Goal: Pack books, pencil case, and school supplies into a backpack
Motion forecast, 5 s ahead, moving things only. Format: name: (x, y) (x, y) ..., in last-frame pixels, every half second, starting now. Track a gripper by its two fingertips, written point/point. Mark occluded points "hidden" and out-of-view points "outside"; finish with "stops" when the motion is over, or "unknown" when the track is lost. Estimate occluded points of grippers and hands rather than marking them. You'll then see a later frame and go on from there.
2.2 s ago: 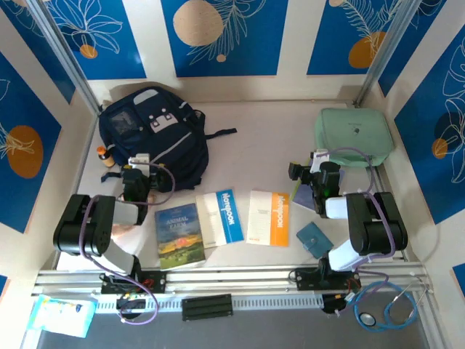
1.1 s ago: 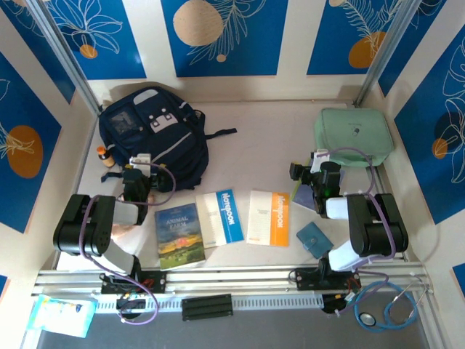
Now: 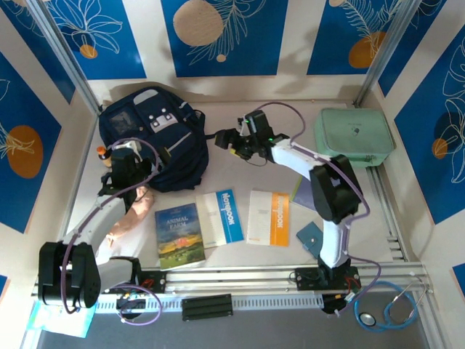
navy backpack: (155, 138) (155, 138) (159, 140) (176, 142) (203, 140) (225, 140) (229, 145) (223, 146) stops
left gripper: (164, 151)/(171, 159) (168, 154)/(174, 164) (178, 158)/(182, 166) (193, 158)/(196, 164) (207, 153)/(209, 159) (217, 148)/(218, 153) (213, 138)/(214, 143) (203, 124)/(205, 131) (204, 154)/(208, 164) (216, 166)/(220, 175) (219, 164)/(221, 169)
right gripper: (219, 148)/(217, 136) (205, 151)/(203, 143) (206, 151)/(206, 147) (221, 151)/(222, 148) (243, 150)/(244, 147) (255, 155)/(257, 152) (231, 179)/(231, 174) (216, 183)/(213, 175) (267, 167)/(259, 153) (264, 167)/(257, 157) (256, 163)/(256, 159)

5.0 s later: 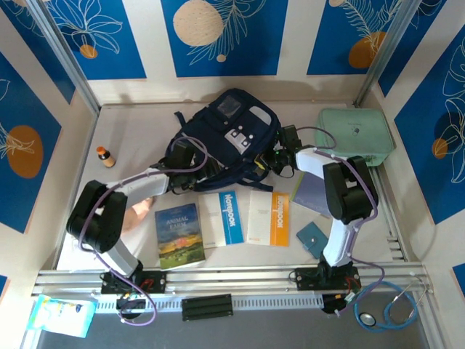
navy backpack: (223, 145) (218, 140) (215, 138) stops
left gripper: (219, 164)/(221, 169) (199, 152)/(203, 161) (212, 174)/(213, 185) (226, 169)/(228, 177) (235, 157)/(239, 162) (235, 157)/(237, 159) (227, 160)/(229, 162) (213, 169)/(216, 174) (217, 172)/(221, 180) (229, 159)/(234, 165) (237, 152)/(241, 156)
right gripper: (256, 163)/(256, 159) (241, 161)/(242, 159) (234, 159)/(236, 156) (233, 157)/(234, 154) (233, 155)/(234, 153) (233, 155)/(235, 152) (235, 154)/(236, 151) (237, 154)/(238, 151) stops

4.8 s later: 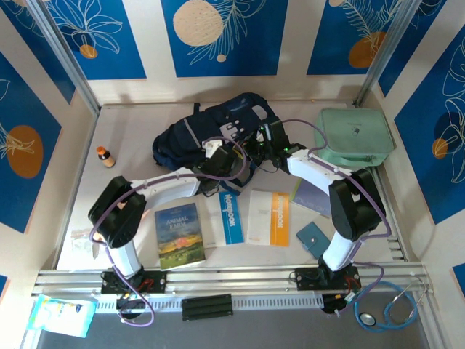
navy backpack: (215, 135) (215, 135) (215, 135) (215, 136) (215, 136) (217, 136) (224, 138) (228, 143) stops
left gripper: (237, 151)/(241, 156) (237, 152)/(240, 156) (236, 153)/(238, 156) (228, 157)/(229, 159) (206, 165)/(207, 166) (200, 171)/(200, 173) (214, 177)/(214, 179) (226, 184)/(226, 187) stops
right gripper: (235, 151)/(237, 148) (235, 151)/(237, 148) (235, 151)/(237, 148) (236, 151)/(237, 149) (236, 154)/(237, 151) (244, 152)/(246, 149) (256, 153)/(255, 147) (260, 170)/(254, 159) (247, 180)/(241, 169) (239, 183)/(235, 173) (239, 186)/(234, 175)

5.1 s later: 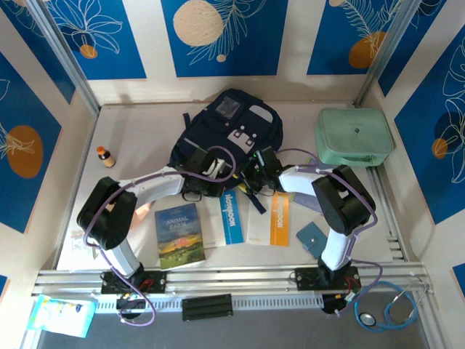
navy backpack: (227, 143) (226, 142) (228, 142) (229, 142) (229, 140) (229, 140) (229, 140) (229, 140) (230, 141) (231, 143) (238, 144)
left gripper: (224, 187)/(224, 189) (224, 187)/(224, 189) (225, 186)/(224, 191) (226, 182)/(225, 193) (227, 176)/(226, 189) (233, 175)/(232, 185) (235, 172)/(235, 176) (227, 171)/(227, 174) (220, 175)/(220, 178) (216, 183)/(216, 186) (233, 182)/(232, 185)
right gripper: (239, 187)/(234, 175) (238, 187)/(233, 177) (236, 176)/(235, 173) (236, 168)/(237, 165) (234, 164)/(236, 161) (235, 164)/(236, 161) (235, 164)/(236, 161) (235, 164)/(236, 161) (239, 161)/(240, 158) (246, 157)/(248, 154) (265, 170)/(260, 157)

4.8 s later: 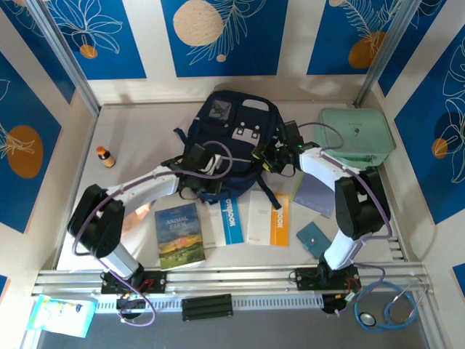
navy backpack: (233, 144) (244, 144) (246, 145) (240, 144) (234, 144) (230, 143) (229, 142) (227, 140) (227, 140) (226, 139) (226, 136)
left gripper: (221, 184)/(221, 187) (251, 178)/(250, 181) (254, 181)/(254, 184) (238, 183)/(238, 186) (222, 184)/(222, 187) (217, 184)/(217, 187) (229, 181)/(228, 184) (240, 178)/(239, 181) (239, 178)/(238, 181) (224, 180)/(222, 182) (204, 168)/(201, 175)
right gripper: (255, 159)/(253, 153) (281, 186)/(270, 164) (274, 196)/(261, 172) (270, 188)/(260, 170) (266, 179)/(259, 168) (263, 176)/(256, 167) (262, 183)/(253, 167) (262, 189)/(249, 168) (258, 188)/(250, 175) (255, 177)/(254, 173) (259, 169)/(257, 165)

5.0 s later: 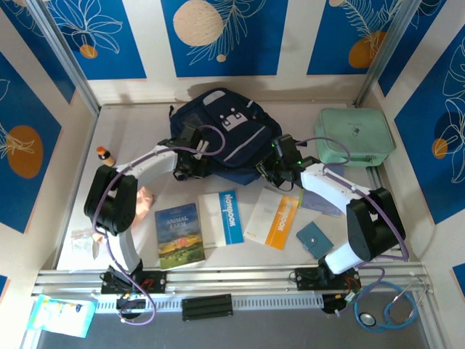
navy backpack: (226, 136) (222, 136) (217, 136) (213, 136) stops
Animal Farm book: (179, 236) (179, 236) (179, 236) (179, 236) (180, 235) (181, 234) (182, 233) (188, 228) (191, 225) (190, 224) (191, 220)
blue and white notebook: (220, 219) (220, 219) (220, 219) (220, 219) (221, 219) (221, 219) (222, 219) (228, 218) (232, 217) stops
left gripper: (204, 168)/(201, 175) (197, 164)/(195, 173) (190, 160)/(189, 170) (183, 156)/(184, 167) (176, 159)/(178, 169) (168, 161)/(171, 171) (161, 163)/(165, 172) (171, 179)/(175, 189) (181, 195)/(184, 206) (186, 204)/(188, 214) (187, 201)/(190, 211)
right gripper: (259, 169)/(257, 165) (253, 169)/(247, 162) (247, 169)/(237, 159) (241, 169)/(227, 156) (225, 188)/(212, 176) (209, 206)/(197, 196) (193, 225)/(182, 216) (201, 211)/(196, 201) (206, 207)/(204, 198) (203, 211)/(202, 204) (198, 206)/(197, 200)

